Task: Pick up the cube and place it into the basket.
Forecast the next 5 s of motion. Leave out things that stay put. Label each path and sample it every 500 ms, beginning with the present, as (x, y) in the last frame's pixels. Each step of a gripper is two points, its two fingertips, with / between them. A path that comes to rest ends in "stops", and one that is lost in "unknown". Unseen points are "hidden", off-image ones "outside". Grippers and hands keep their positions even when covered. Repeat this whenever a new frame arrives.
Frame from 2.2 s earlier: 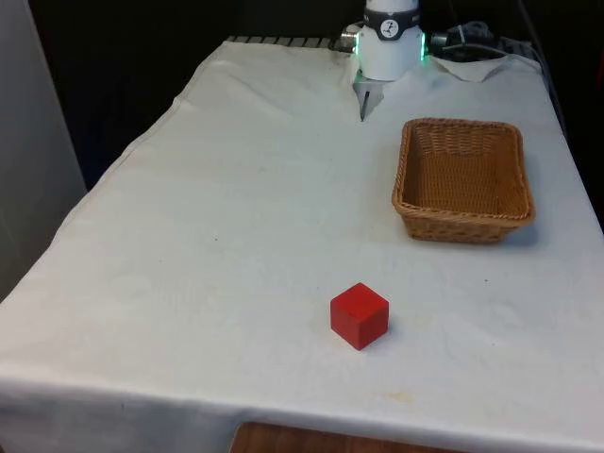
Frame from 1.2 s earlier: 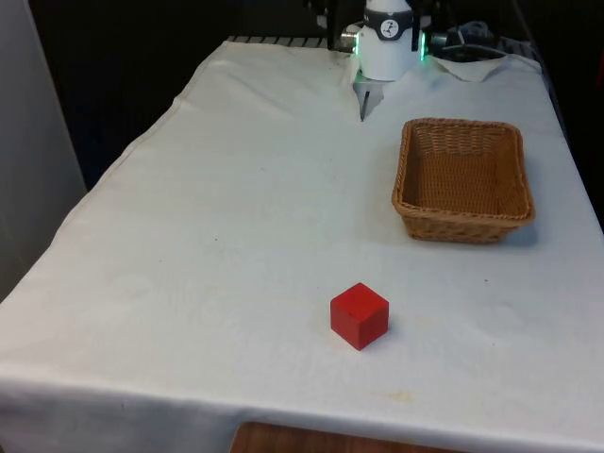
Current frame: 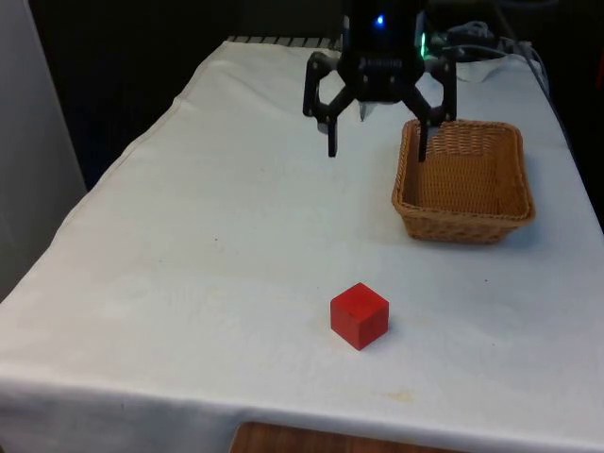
red cube: (360, 316) (360, 316) (360, 316) (360, 316) (360, 316) (360, 316) (360, 316) (359, 316) (356, 306) (353, 286) (356, 266)
black robot gripper: (332, 156)/(422, 160) (336, 193)/(424, 200) (339, 228)/(425, 237) (342, 253)/(423, 267) (343, 274)/(421, 294) (340, 289)/(412, 312) (332, 303)/(392, 327) (326, 316)/(375, 339) (325, 309)/(370, 330) (321, 288)/(368, 309) (325, 268)/(372, 290)

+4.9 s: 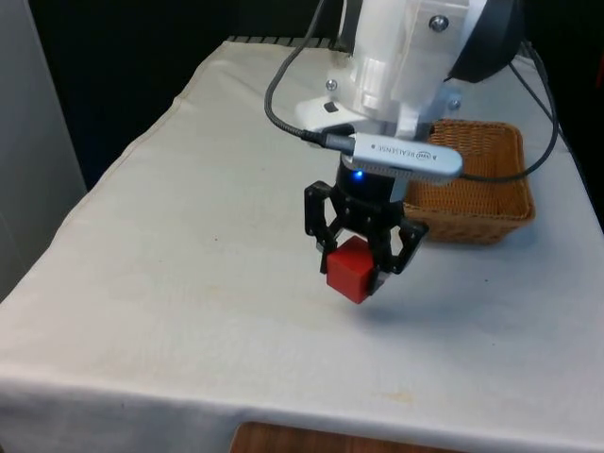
red cube: (355, 270) (363, 253) (371, 236) (379, 219) (376, 199) (381, 184) (394, 174) (408, 167) (421, 161) (434, 159) (448, 163)
black robot gripper: (324, 272)/(370, 293) (332, 255)/(378, 277) (339, 238)/(387, 260) (347, 222)/(395, 243) (345, 202)/(392, 222) (351, 185)/(396, 206) (365, 176)/(410, 195) (379, 169)/(422, 187) (393, 162)/(434, 180) (407, 160)/(447, 176) (423, 164)/(461, 179)

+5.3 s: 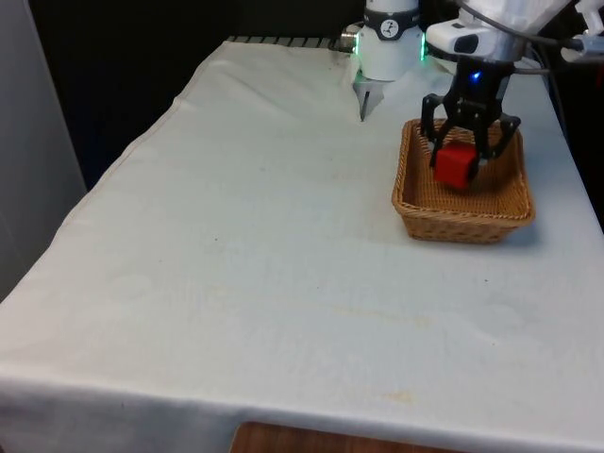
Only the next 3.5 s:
black robot gripper: (432, 166)/(470, 180) (428, 159)/(479, 177) (423, 155)/(480, 175) (416, 154)/(474, 173) (409, 152)/(468, 171) (400, 141)/(460, 159) (400, 123)/(461, 141) (399, 121)/(461, 138)

